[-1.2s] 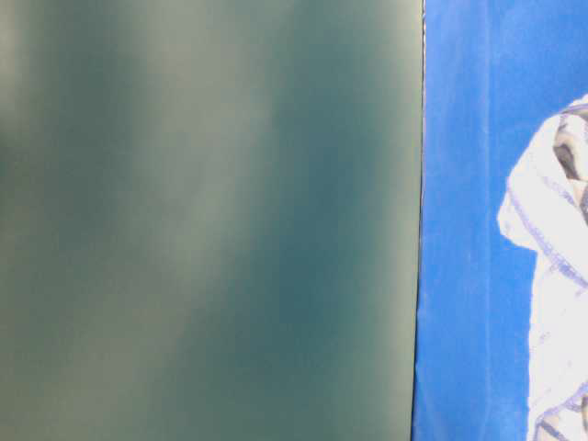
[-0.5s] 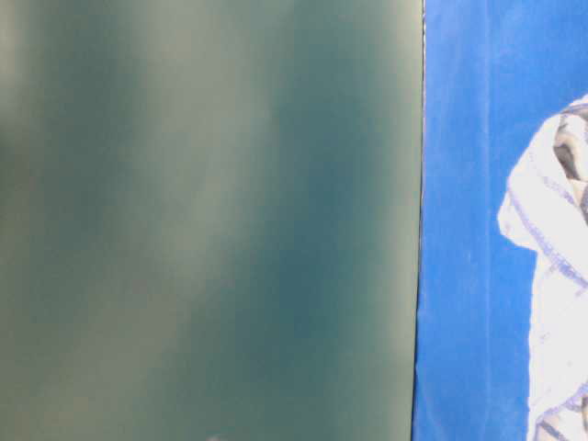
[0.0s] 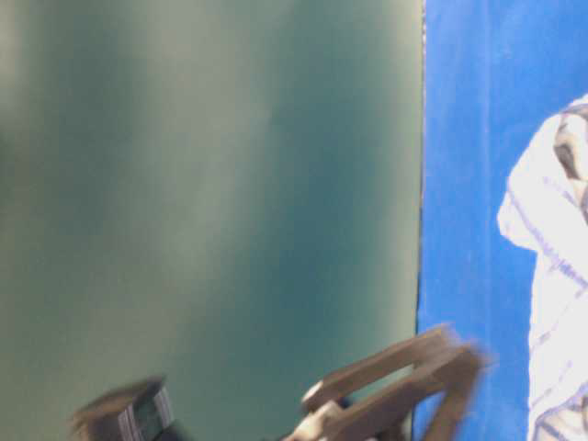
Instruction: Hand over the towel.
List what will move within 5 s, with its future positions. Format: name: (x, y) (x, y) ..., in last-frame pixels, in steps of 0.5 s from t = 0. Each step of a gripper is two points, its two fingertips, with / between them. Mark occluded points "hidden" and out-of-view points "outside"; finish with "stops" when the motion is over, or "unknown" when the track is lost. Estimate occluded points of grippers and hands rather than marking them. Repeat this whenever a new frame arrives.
white towel with blue stripes: (557, 266) (558, 266) (558, 264) (430, 283) (230, 314) (224, 315) (219, 316) (204, 347) (188, 383) (190, 375) (185, 295)
left gripper: (483, 353)/(449, 329) (581, 321)/(564, 296) (586, 314)/(585, 299) (370, 326)/(363, 320) (26, 354)/(13, 349) (21, 354)/(10, 350) (17, 354)/(7, 351) (11, 368)/(4, 364) (8, 389)/(3, 384) (9, 382)/(3, 375) (8, 380)/(10, 378)
right gripper: outside outside outside outside outside outside outside (153, 317)/(173, 294) (151, 371)/(167, 351) (159, 359)/(165, 348) (149, 275)/(155, 265)

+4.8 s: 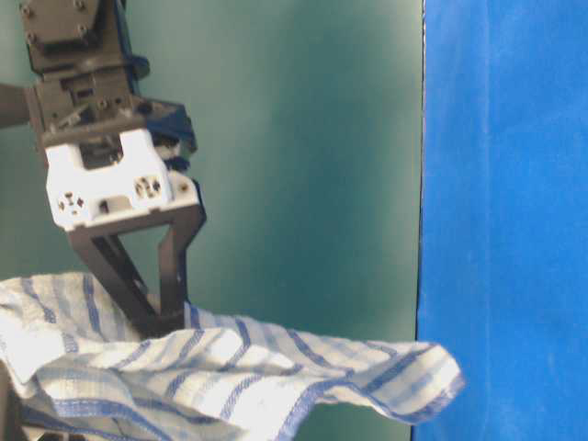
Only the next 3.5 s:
white towel with blue stripes: (193, 369) (175, 194) (234, 188) (454, 238) (537, 257) (530, 257) stops
left gripper: (7, 366)/(2, 358) (9, 399)/(22, 405) (30, 404)/(44, 411) (32, 404)/(46, 410) (33, 403)/(47, 410) (33, 403)/(47, 410) (44, 404)/(58, 411) (60, 411)/(76, 418)
right gripper: (167, 347)/(173, 336) (124, 175)/(132, 168) (197, 170)/(203, 164) (461, 205)/(457, 206) (547, 215)/(538, 218) (504, 204)/(495, 207) (293, 169)/(300, 167) (148, 127)/(169, 127)

